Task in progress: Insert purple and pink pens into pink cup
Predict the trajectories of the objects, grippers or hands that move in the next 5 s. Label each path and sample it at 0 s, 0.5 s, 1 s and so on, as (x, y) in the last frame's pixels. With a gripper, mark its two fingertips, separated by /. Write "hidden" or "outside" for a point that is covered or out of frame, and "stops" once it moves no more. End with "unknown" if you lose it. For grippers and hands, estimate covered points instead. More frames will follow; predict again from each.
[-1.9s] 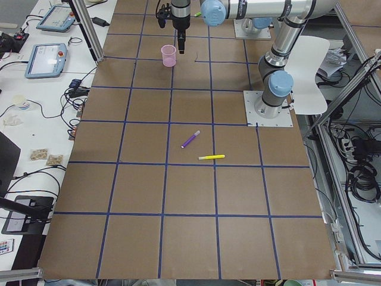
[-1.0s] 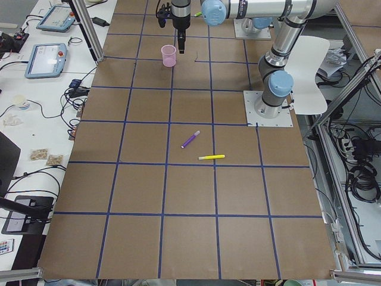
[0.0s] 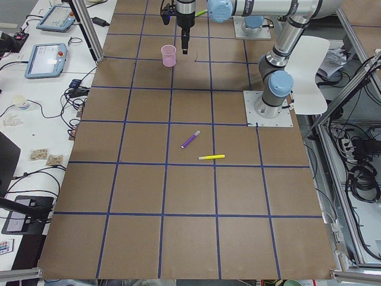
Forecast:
robot's left gripper: (185, 54)/(186, 43) (184, 59)/(185, 48) (184, 74)/(184, 62) (184, 88)/(183, 74) (189, 109)/(185, 94) (192, 131)/(186, 116) (194, 138)/(188, 125) (192, 146)/(185, 132) (192, 148)/(182, 136) (186, 150)/(175, 138) (189, 150)/(177, 139)
robot's right gripper: outside outside outside outside (193, 1)/outside (193, 5)/(184, 3) (192, 7)/(185, 5) (191, 8)/(186, 7) (190, 8)/(187, 8) (188, 5)/(186, 5) outside

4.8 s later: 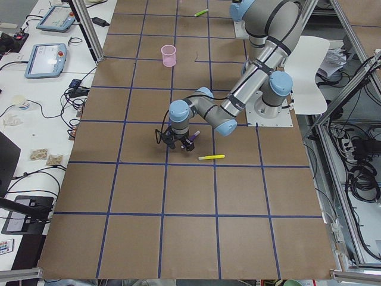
purple pen: (190, 139) (190, 139) (190, 139) (191, 140) (189, 137) (182, 130) (173, 113) (164, 92) (161, 79) (161, 70) (163, 59)
pink pen: hidden hidden hidden hidden (176, 21) (175, 33) hidden hidden (169, 52) stops
robot's left gripper: (188, 150)/(176, 139) (190, 149)/(178, 139) (189, 150)/(179, 140) (189, 150)/(181, 142) (186, 147)/(183, 144) (179, 141)/(176, 138) (163, 118)/(160, 115) (156, 96)/(154, 93) (154, 82)/(152, 79) (154, 75)/(151, 72) (153, 63)/(150, 60)
robot's right gripper: outside outside outside (182, 1)/(179, 0) (180, 21)/(178, 19) (179, 32)/(176, 31) (179, 38)/(177, 37) (178, 39)/(175, 38) (180, 43)/(171, 39) (175, 31)/(161, 24) (169, 8)/outside

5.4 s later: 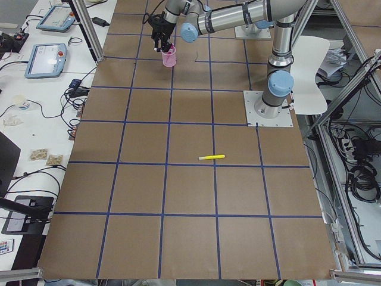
robot's left gripper: (158, 55)/(155, 52) (160, 51)/(158, 48) (157, 52)/(155, 49) (160, 53)/(158, 50) (162, 53)/(160, 50) (163, 53)/(161, 50) (167, 51)/(159, 41) (166, 58)/(158, 49) (170, 58)/(164, 48) (175, 58)/(173, 46) (180, 61)/(180, 49)
robot's right gripper: (170, 1)/outside outside stops

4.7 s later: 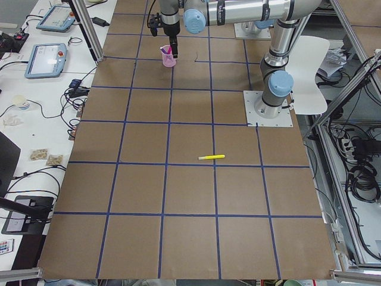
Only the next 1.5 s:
robot's left gripper: (176, 59)/(176, 47) (182, 60)/(183, 48) stops

